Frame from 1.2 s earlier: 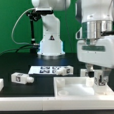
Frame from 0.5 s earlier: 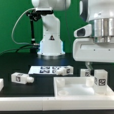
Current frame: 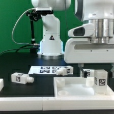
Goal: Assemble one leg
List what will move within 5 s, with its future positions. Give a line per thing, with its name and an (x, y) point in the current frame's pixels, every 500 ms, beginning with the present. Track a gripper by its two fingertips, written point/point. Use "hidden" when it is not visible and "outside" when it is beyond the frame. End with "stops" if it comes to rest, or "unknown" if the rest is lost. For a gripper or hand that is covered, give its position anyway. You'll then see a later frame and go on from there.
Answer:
gripper: (87, 78)/(109, 78) (93, 78)/(103, 78) (96, 78)/(104, 80) (101, 78)/(104, 81) (97, 77)/(107, 82) (97, 77)/(107, 82) (94, 78)/(113, 82) (92, 80)/(113, 82) (95, 80)/(112, 81) (97, 81)/(107, 81) (94, 80)/(100, 82)

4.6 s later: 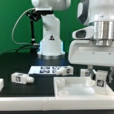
gripper: (96, 81)/(106, 82) (95, 80)/(100, 82) (93, 80)/(104, 83) (89, 78)/(110, 79) (92, 79)/(113, 79) (96, 78)/(105, 79) (99, 78)/(102, 81) (94, 78)/(106, 83) (90, 78)/(110, 81) (92, 78)/outside (97, 78)/(106, 79)

